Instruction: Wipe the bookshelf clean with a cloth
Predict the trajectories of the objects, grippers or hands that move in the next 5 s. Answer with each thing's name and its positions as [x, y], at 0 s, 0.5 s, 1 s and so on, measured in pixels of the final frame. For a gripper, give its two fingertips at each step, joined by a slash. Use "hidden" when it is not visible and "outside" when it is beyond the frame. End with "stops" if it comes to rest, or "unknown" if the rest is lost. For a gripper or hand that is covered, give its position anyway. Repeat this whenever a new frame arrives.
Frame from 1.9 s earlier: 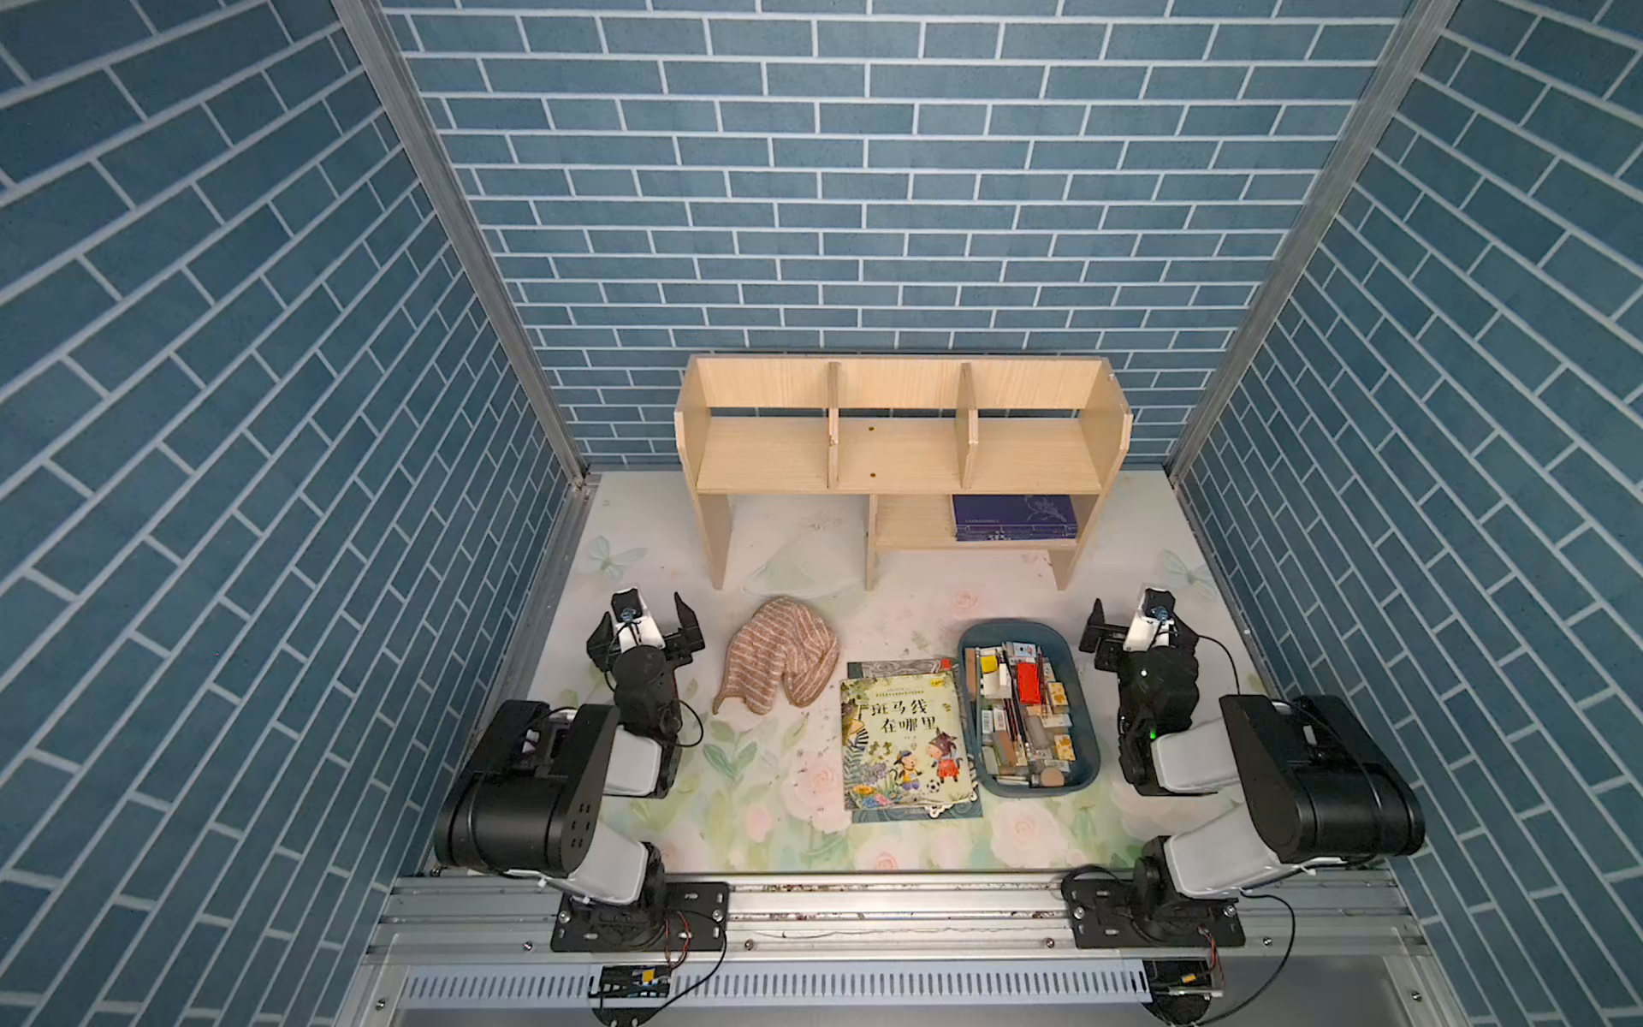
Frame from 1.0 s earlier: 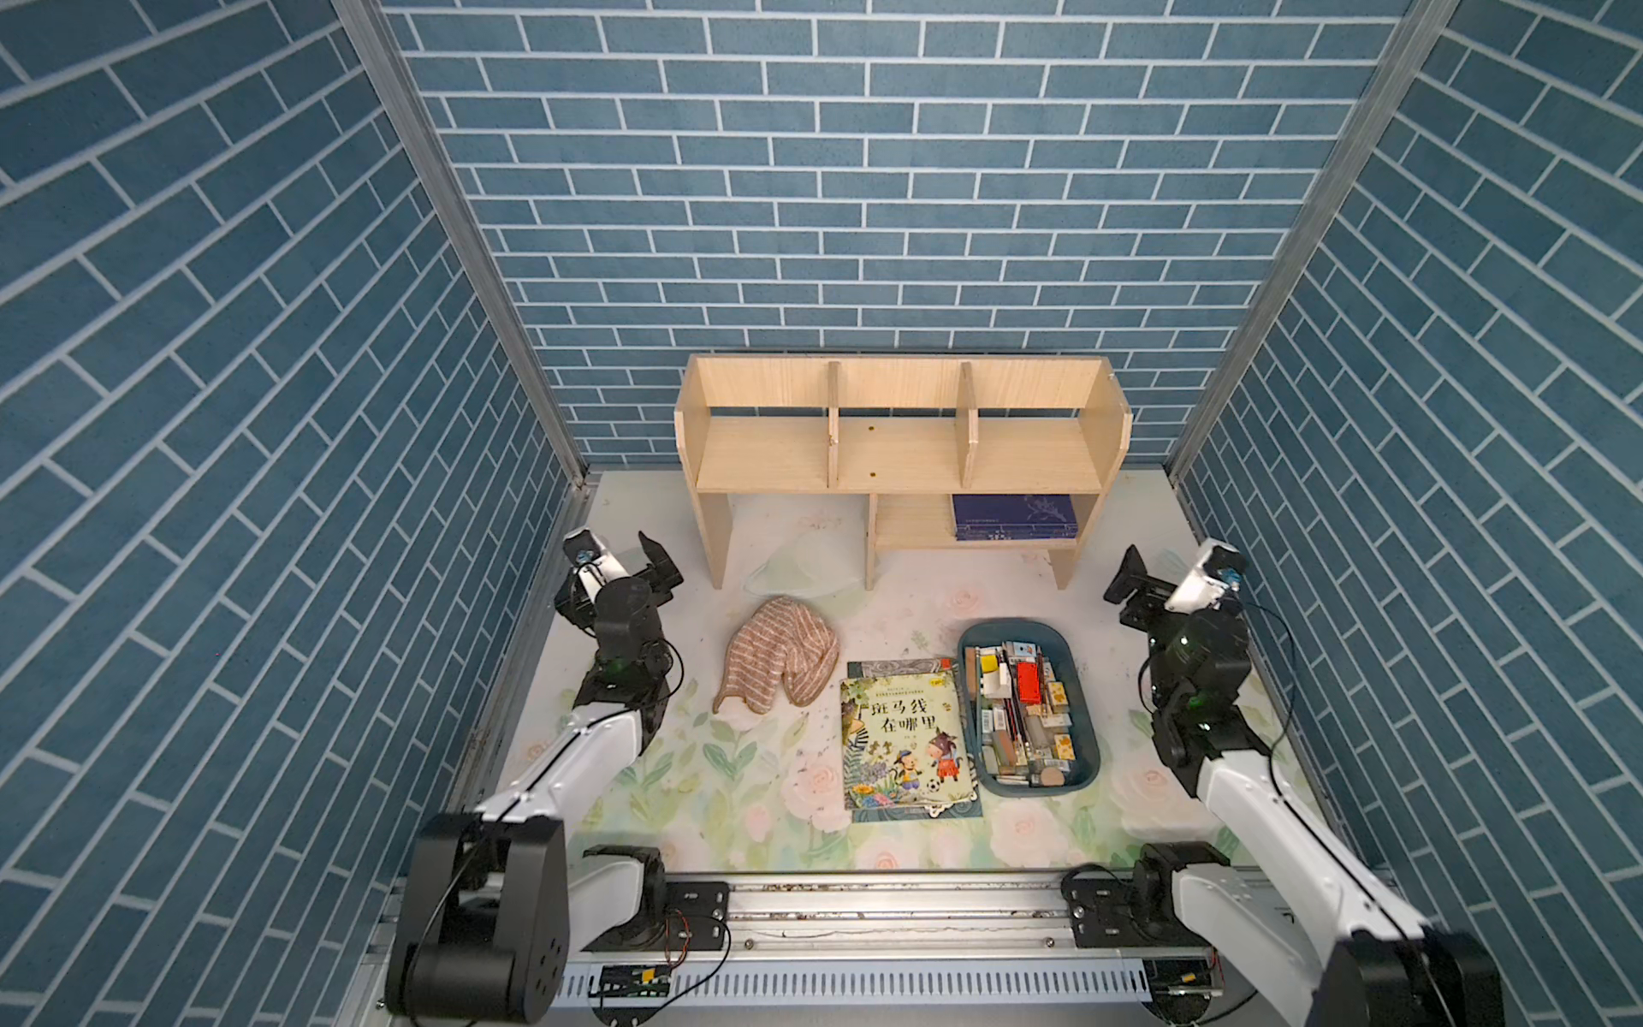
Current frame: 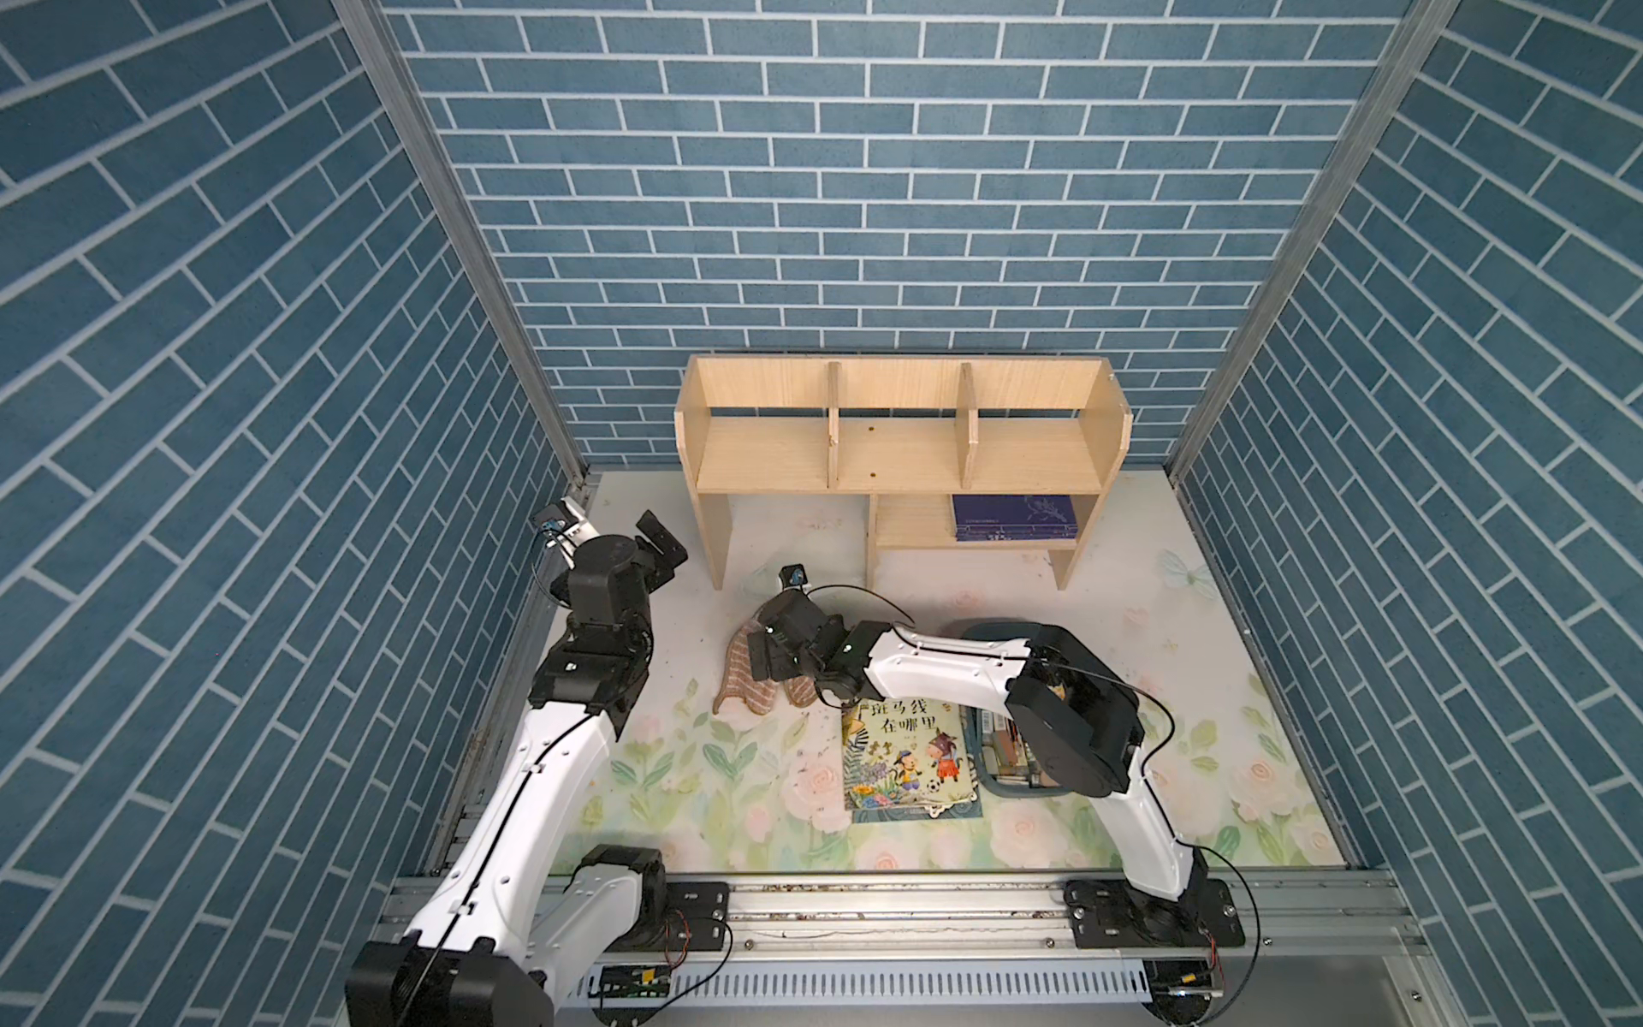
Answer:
pink striped cloth: [778, 655] [796, 662] [880, 534] [879, 543] [983, 531] [1012, 523] [944, 527] [919, 534] [900, 528] [921, 526] [1004, 532]
robot's left gripper: [589, 556]/[651, 515] [613, 520]/[674, 485] [655, 432]/[708, 411] [673, 444]/[711, 432] [678, 440]/[698, 433] stops
robot's right gripper: [754, 645]/[813, 633] [803, 656]/[807, 655] [897, 526]/[902, 526] [866, 516]/[870, 516] [1020, 524]/[1024, 525] [1022, 521]/[1026, 522] [909, 516]/[913, 516] [928, 527]/[932, 528] [938, 527]/[943, 528] [885, 526]/[890, 526] [1083, 519]/[1088, 521]

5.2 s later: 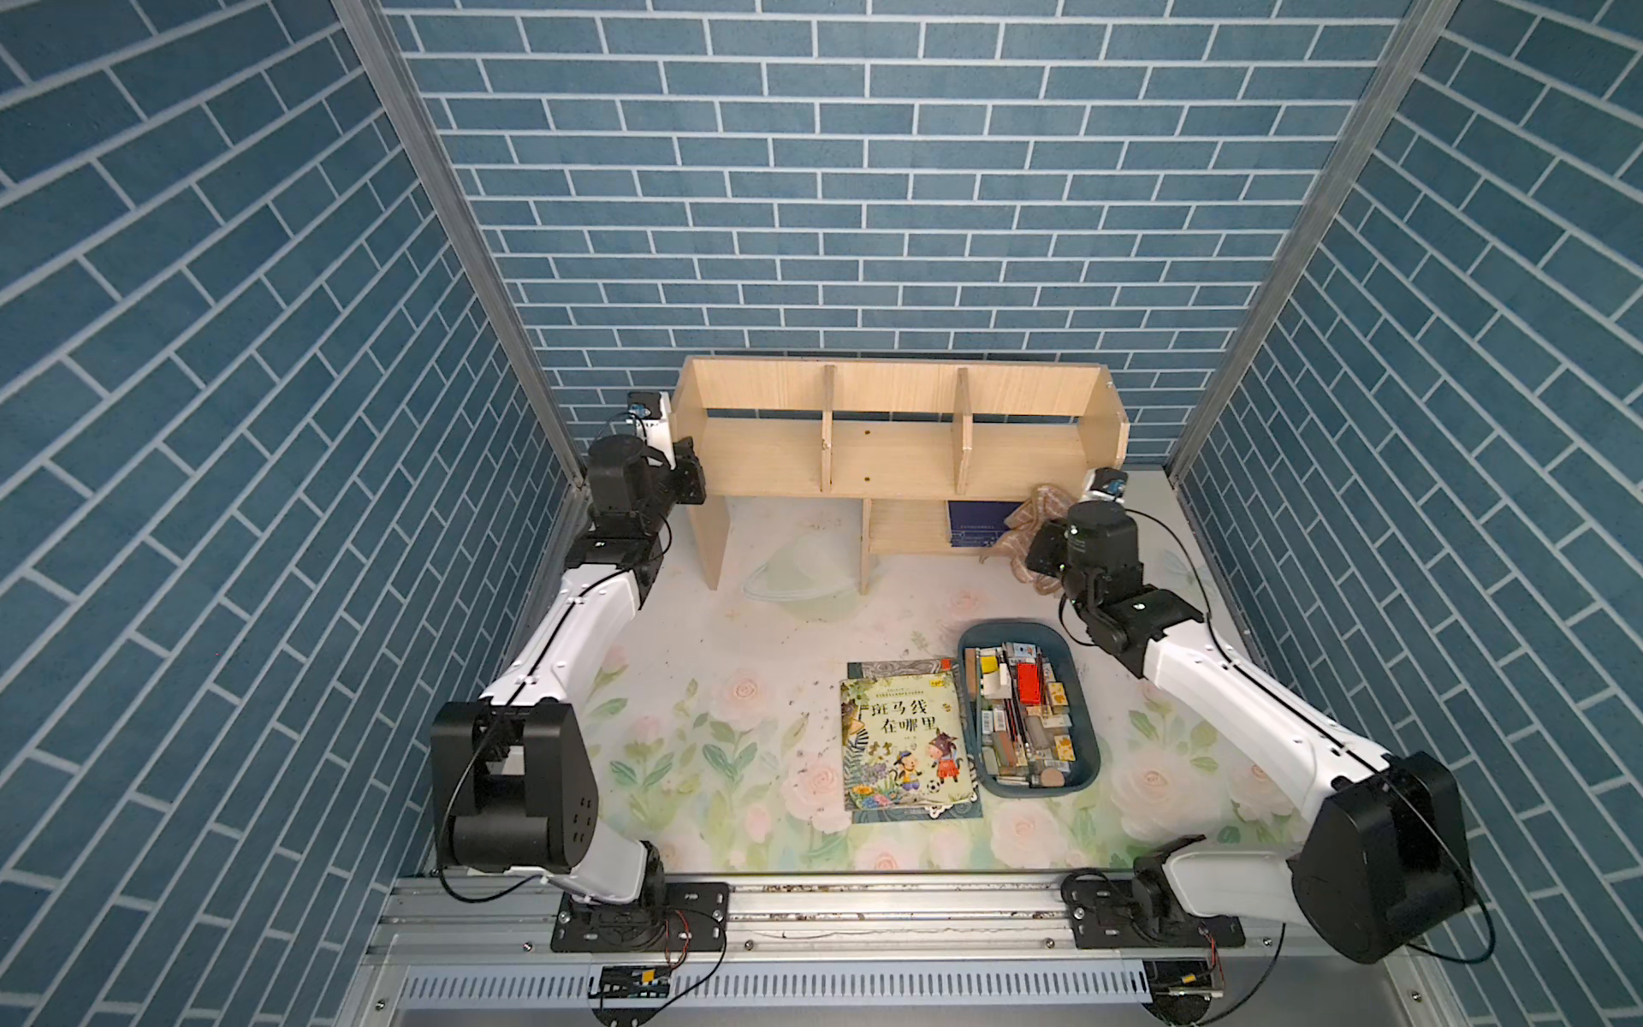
pink striped cloth: [1037, 534] [847, 552] [929, 601] [1028, 555] [967, 534] [816, 530] [748, 527] [727, 536] [721, 553] [797, 548] [873, 542]
robot's right gripper: [1050, 525]/[1054, 526] [861, 539]/[865, 539] [943, 588]/[947, 588] [1088, 563]/[1092, 565] [998, 502]/[1002, 503] [806, 504]/[811, 503] [784, 520]/[788, 519] [723, 513]/[728, 512] [720, 556]/[724, 555] [788, 499]/[792, 499] [893, 532]/[897, 532]

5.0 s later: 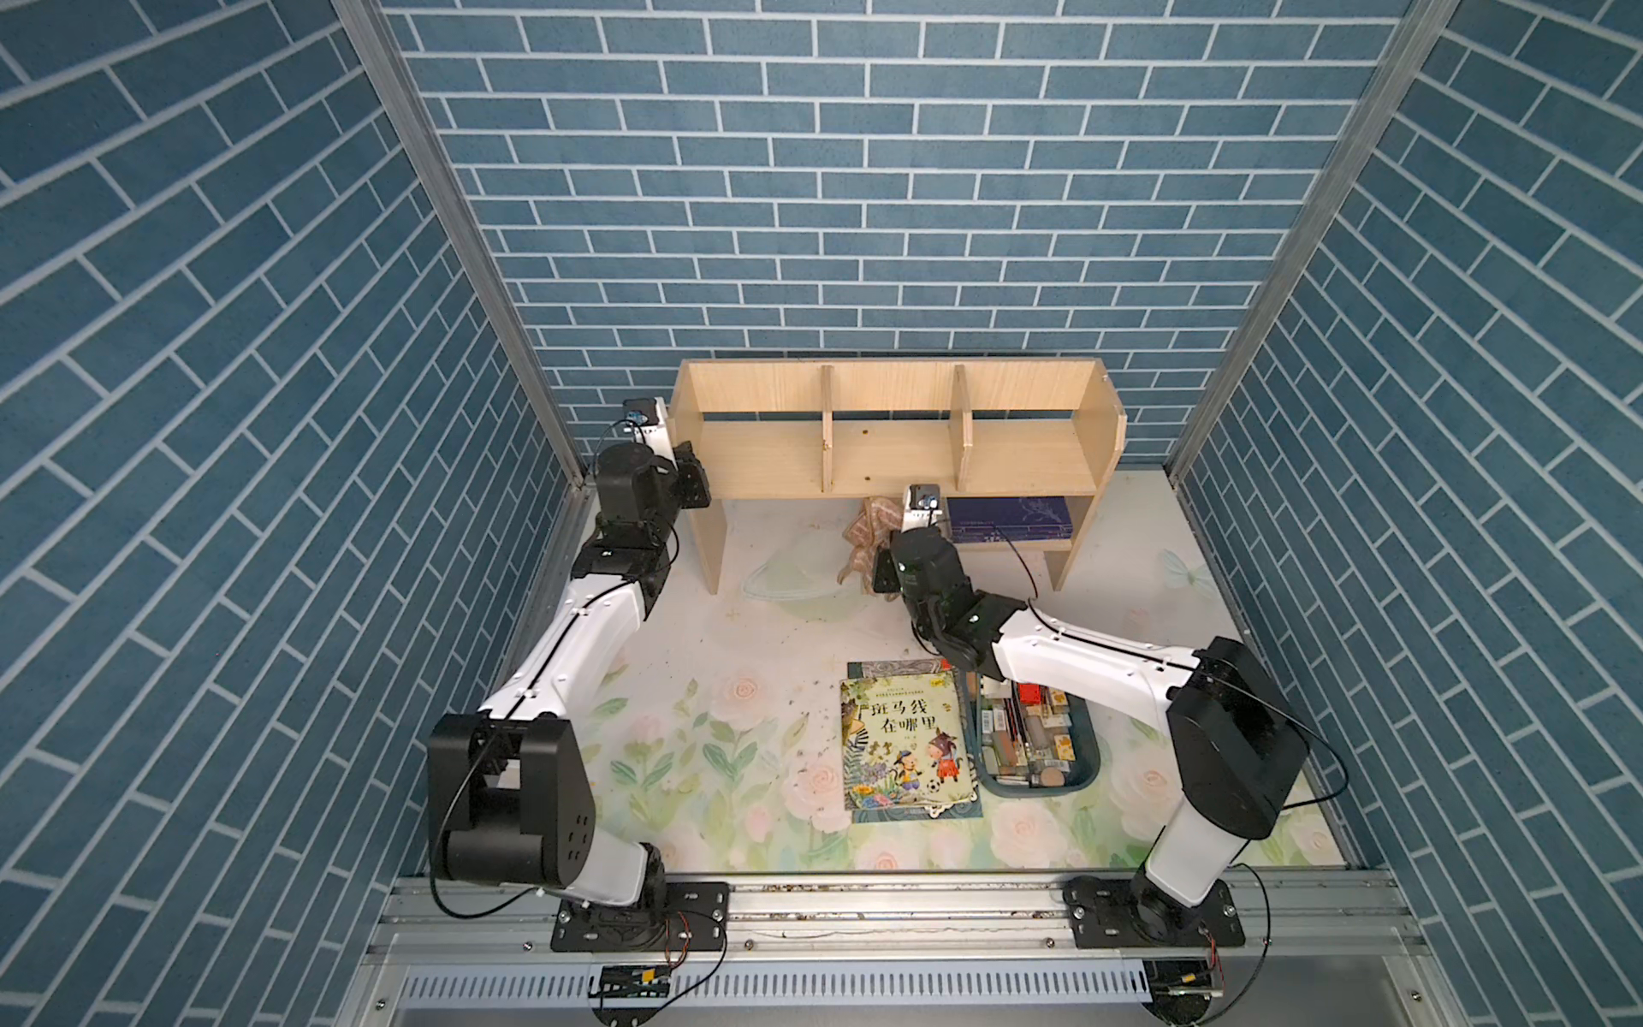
pink striped cloth: [873, 542] [936, 552] [999, 561] [1013, 569] [949, 554] [972, 523] [1033, 522] [932, 530] [997, 535] [1041, 569] [975, 579]
robot's right gripper: [893, 532]/[897, 532] [884, 567]/[888, 567] [948, 571]/[952, 571] [1073, 571]/[1077, 573] [931, 544]/[935, 545] [982, 504]/[987, 505] [1084, 508]/[1088, 510] [911, 514]/[915, 514] [1043, 506]/[1047, 507] [1066, 584]/[1070, 586] [973, 555]/[976, 556]

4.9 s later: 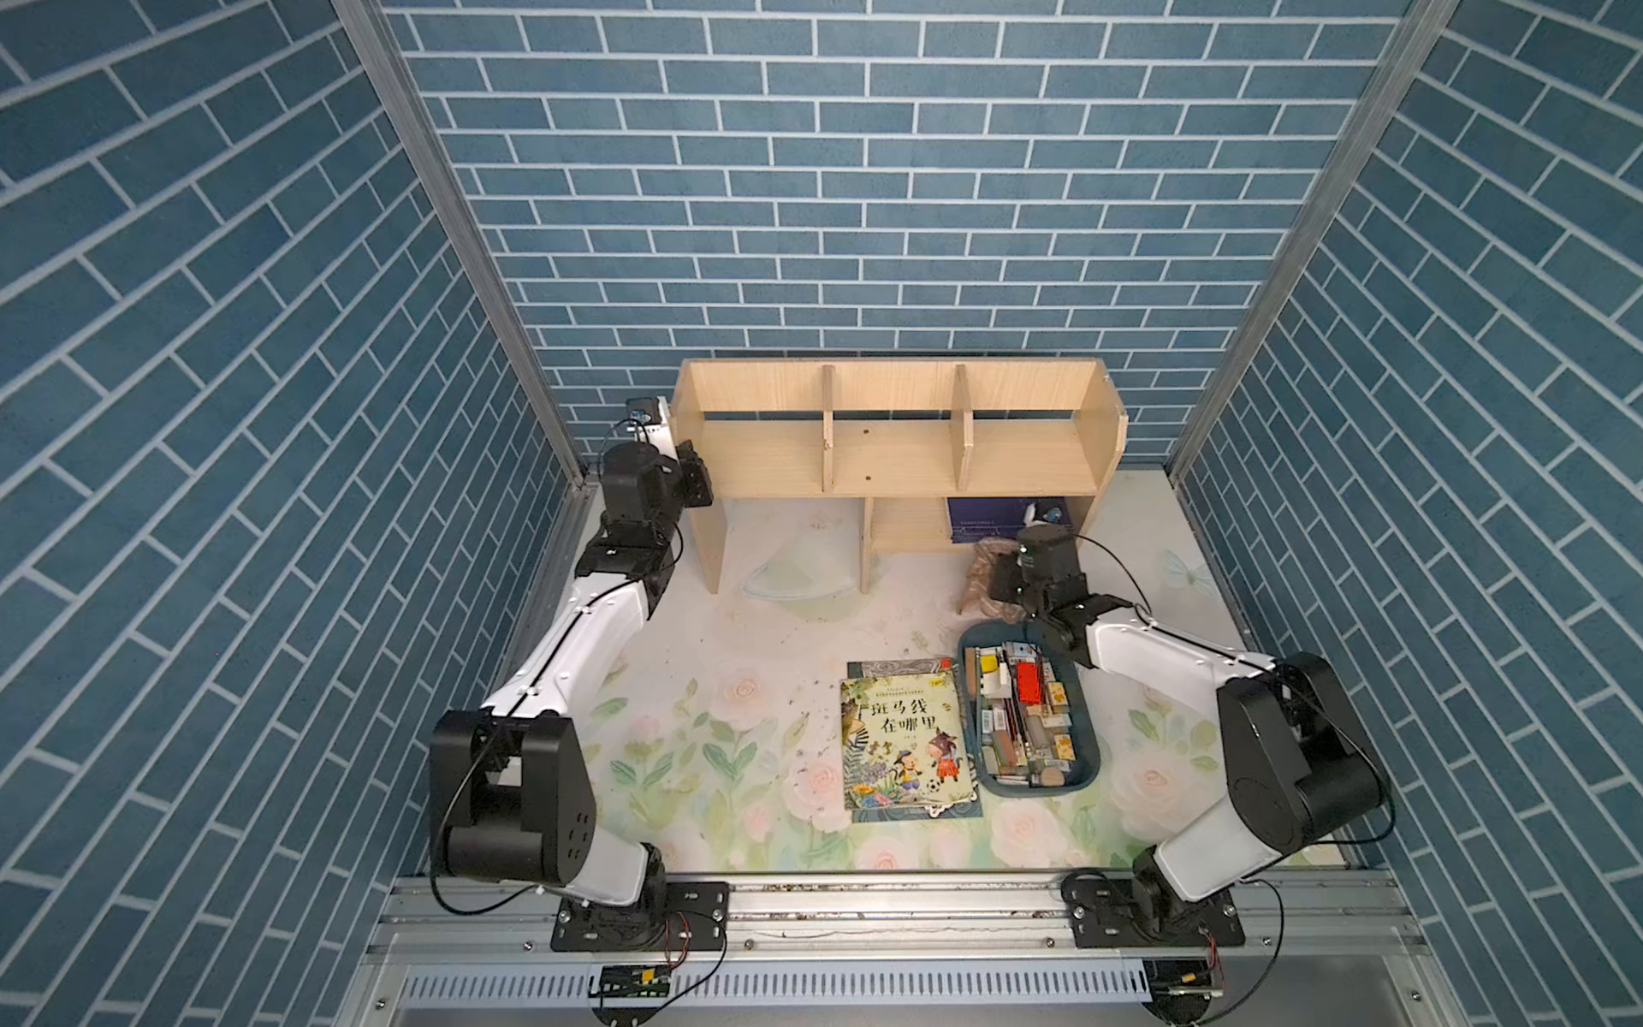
pink striped cloth: [994, 578] [899, 582] [998, 560] [1039, 485] [1015, 436] [1022, 447] [1006, 447] [1022, 442] [1004, 449] [1027, 450] [1006, 452]
robot's right gripper: [1004, 563]/[1008, 564] [889, 567]/[893, 567] [1007, 554]/[1011, 555] [1065, 462]/[1069, 463] [1014, 435]/[1046, 443] [1023, 434]/[1074, 445] [1003, 447]/[1005, 447] [1046, 441]/[1049, 441] [1001, 451]/[1004, 451] [1056, 435]/[1059, 436] [1011, 458]/[1014, 459]

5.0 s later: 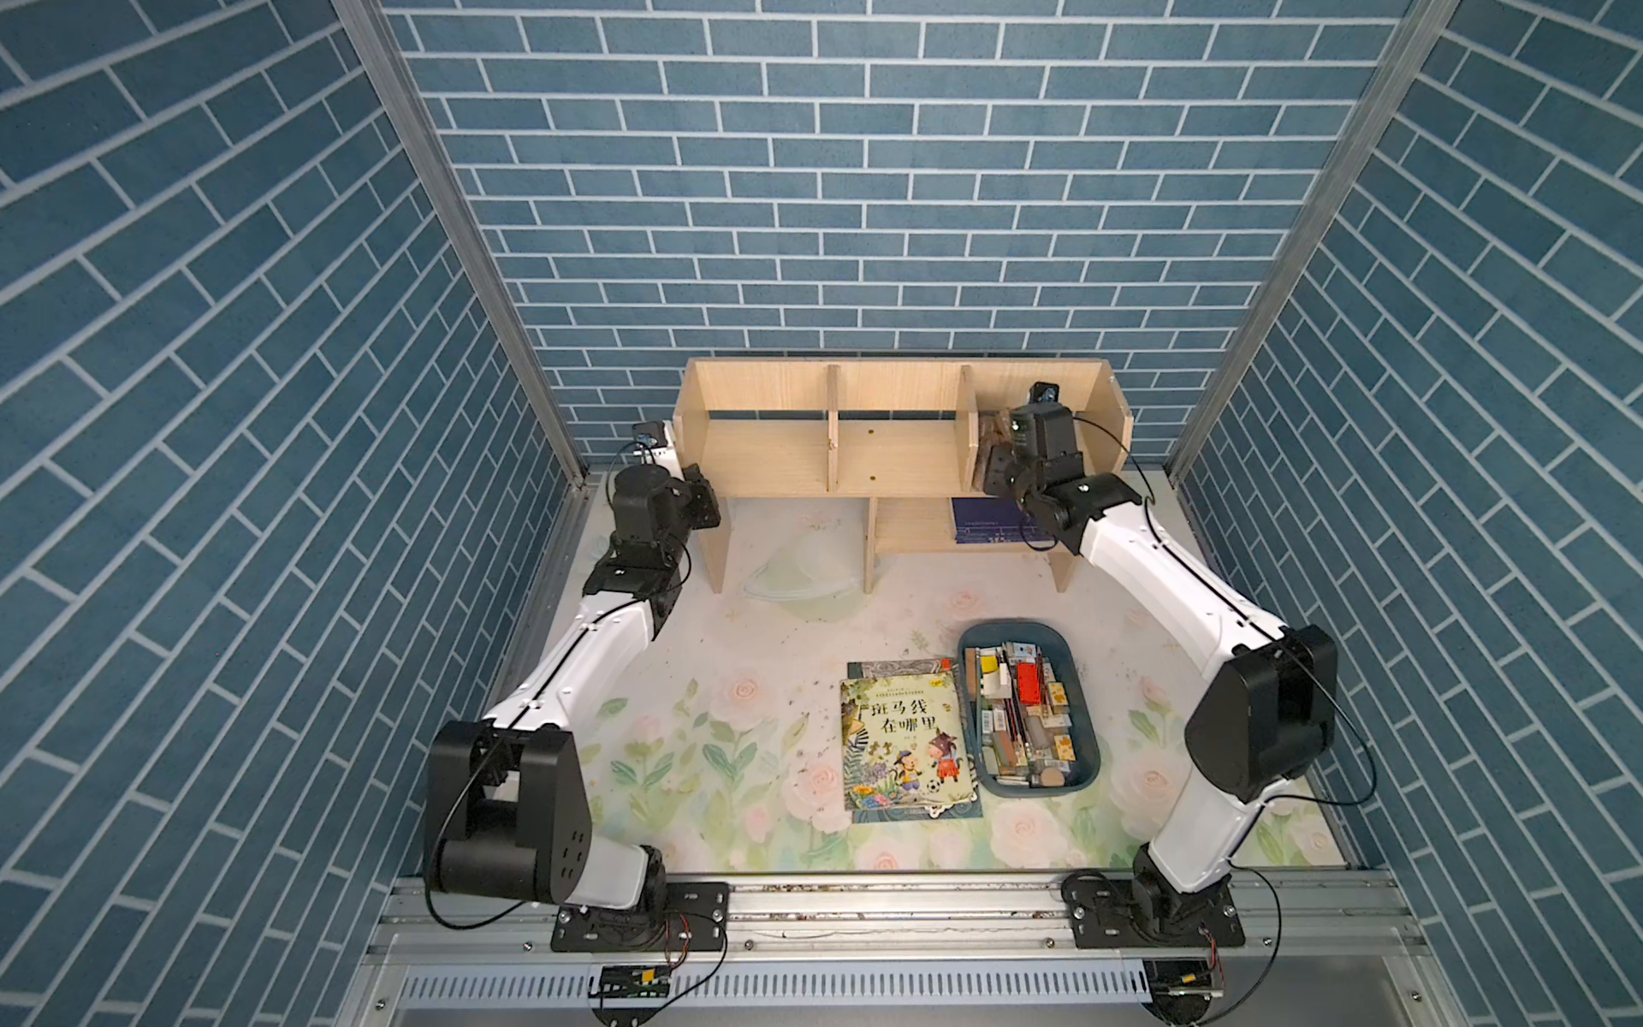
pink striped cloth: [1006, 452] [1009, 470] [886, 454] [891, 458] [897, 455] [895, 453] [898, 476] [889, 515] [890, 555] [885, 592] [871, 572]
robot's left gripper: [689, 470]/[700, 468] [689, 470]/[700, 468] [689, 470]/[701, 468] [690, 470]/[701, 468] [698, 470]/[710, 469] [699, 470]/[710, 469] [699, 471]/[713, 469] [666, 467]/[723, 455] [827, 525]/[876, 574] [873, 558]/[913, 615] [906, 588]/[909, 592]
robot's right gripper: [1011, 458]/[1014, 459] [1028, 463]/[1031, 463] [899, 422]/[902, 422] [883, 449]/[886, 449] [916, 430]/[919, 430] [882, 459]/[885, 459] [918, 440]/[922, 440] [924, 482]/[927, 481] [882, 556]/[884, 555] stops

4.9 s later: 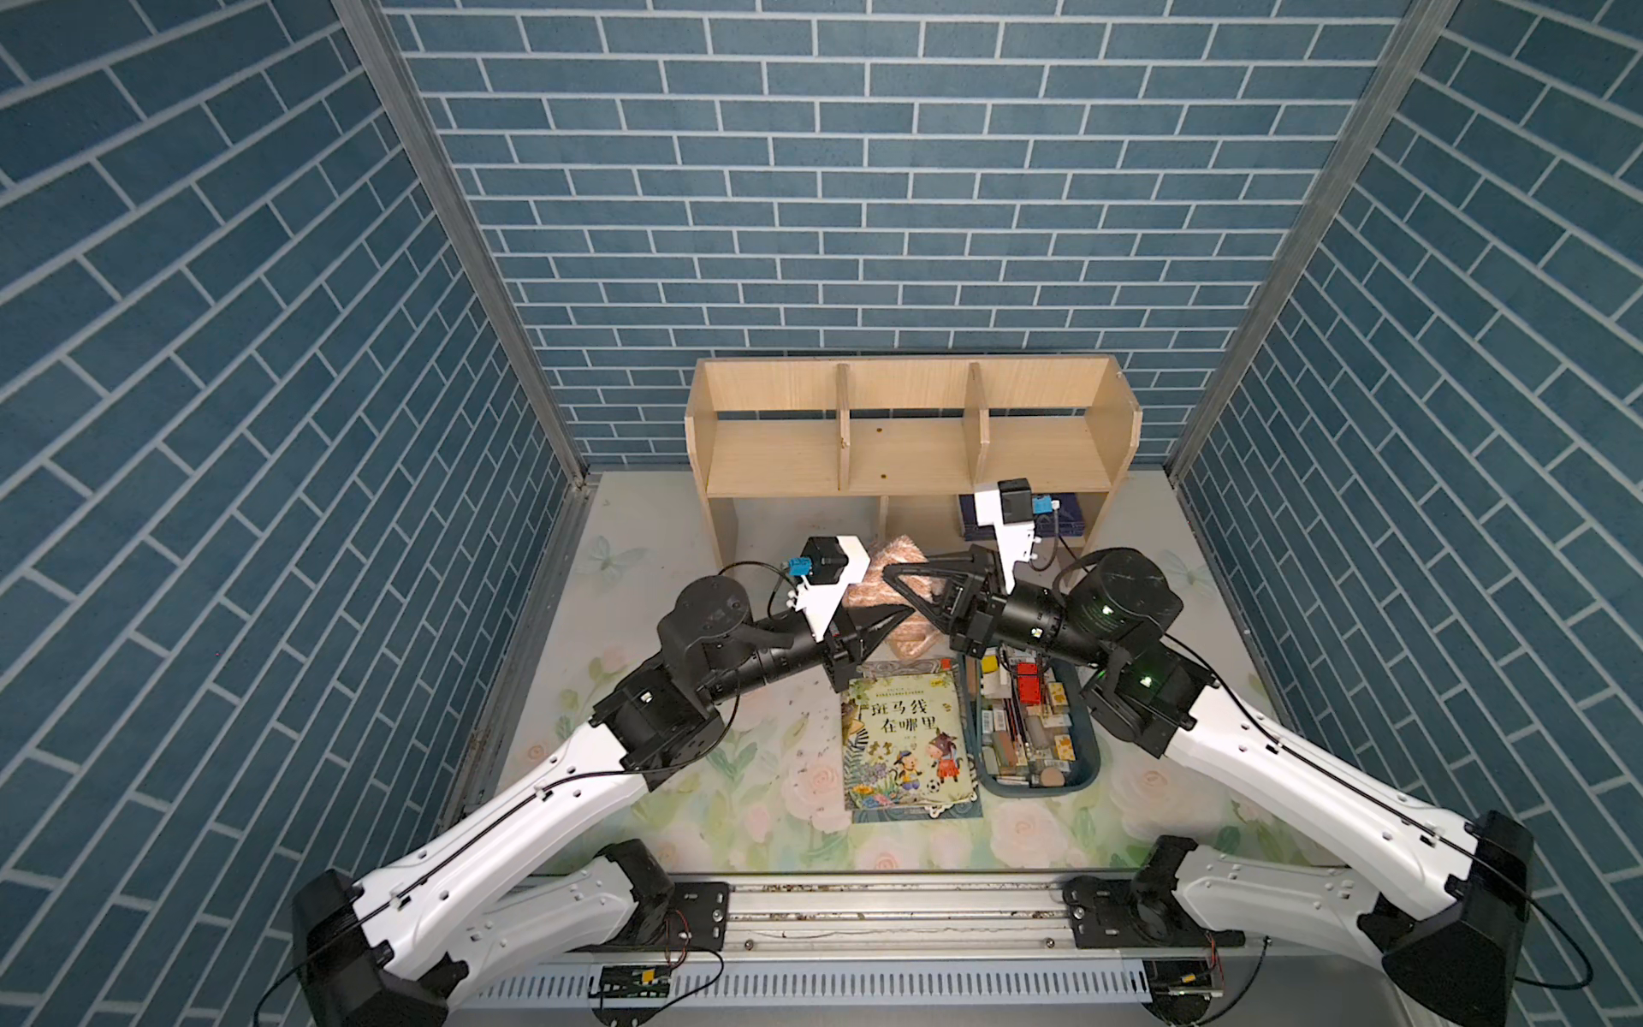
pink striped cloth: [893, 596] [783, 478] [788, 449] stops
robot's left gripper: [906, 588]/[914, 602] [785, 475]/[790, 477] [782, 442]/[787, 443] [754, 435]/[804, 439] [728, 416]/[790, 414] [735, 462]/[780, 461] [764, 434]/[785, 433] [780, 451]/[789, 451] [768, 454]/[774, 454] [742, 451]/[800, 453] [644, 411]/[718, 397]
robot's right gripper: [884, 572]/[884, 570] [1030, 450]/[1080, 466] [1099, 435]/[1159, 453] [1101, 444]/[1169, 461] [1110, 453]/[1180, 470] [1099, 460]/[1167, 477] [1086, 451]/[1147, 457] [1103, 467]/[1115, 468] [1111, 484]/[1121, 484] stops

